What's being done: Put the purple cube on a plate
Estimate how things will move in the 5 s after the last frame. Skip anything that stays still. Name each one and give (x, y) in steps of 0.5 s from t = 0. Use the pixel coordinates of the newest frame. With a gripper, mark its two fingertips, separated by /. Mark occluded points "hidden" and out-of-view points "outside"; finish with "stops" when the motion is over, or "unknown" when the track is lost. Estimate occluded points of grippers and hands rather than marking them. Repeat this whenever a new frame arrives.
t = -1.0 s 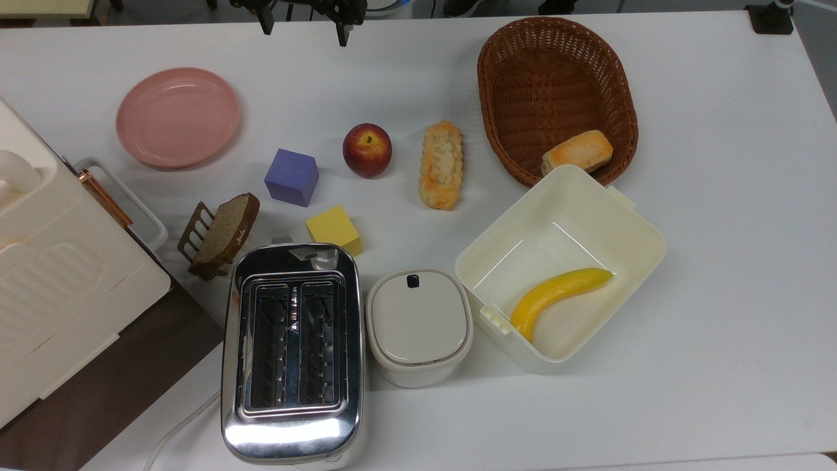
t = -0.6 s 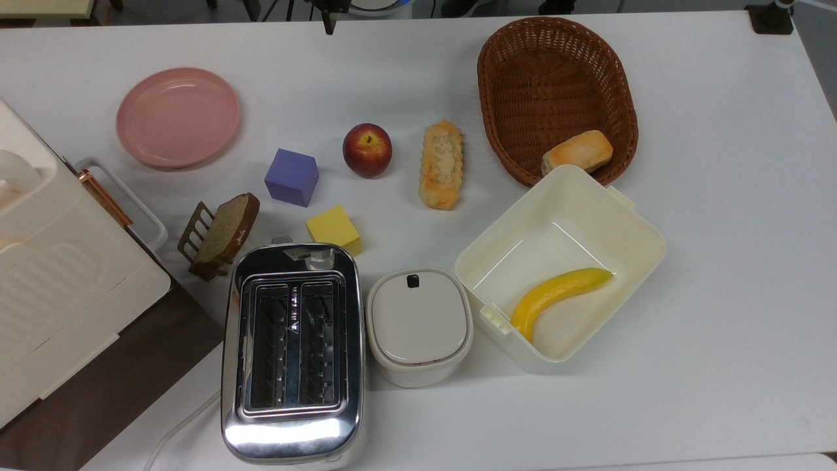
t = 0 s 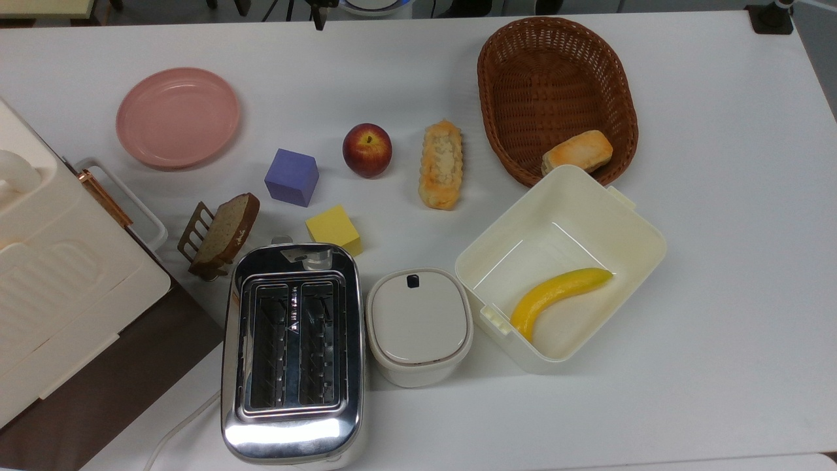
gripper: (247, 10)/(317, 23) (247, 14)/(317, 27) (254, 20)/(323, 33) (288, 67)/(347, 87) (255, 87)/(312, 107) (253, 111)/(309, 130) (245, 140)/(299, 158) (241, 150)/(296, 168) (246, 151)/(301, 170) (260, 159)/(314, 177) (266, 171)/(304, 183)

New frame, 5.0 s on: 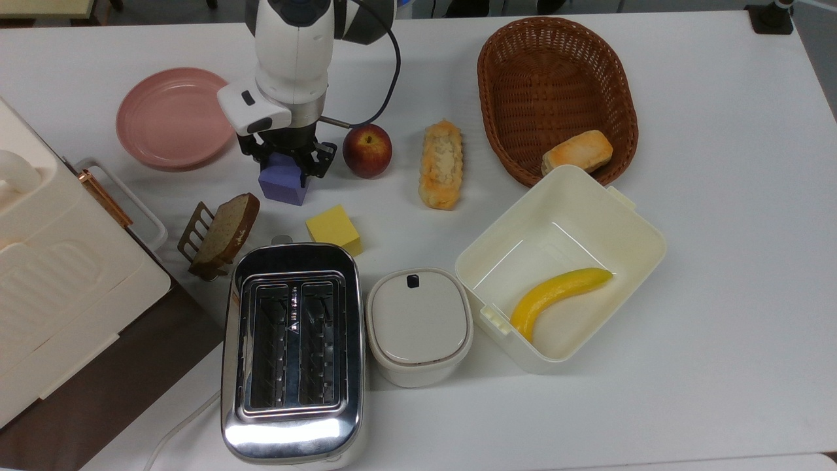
purple cube: (285, 177) (269, 169) (225, 114) (179, 98) (164, 104) (168, 110) stops
gripper: (266, 171)/(304, 183) (250, 158)/(284, 171) (206, 93)/(239, 111) (163, 83)/(194, 103) (147, 93)/(179, 112) (142, 88)/(185, 115) (138, 86)/(188, 117) (177, 42)/(236, 76) (250, 21)/(318, 39) (243, 21)/(312, 37) (237, 21)/(309, 29)

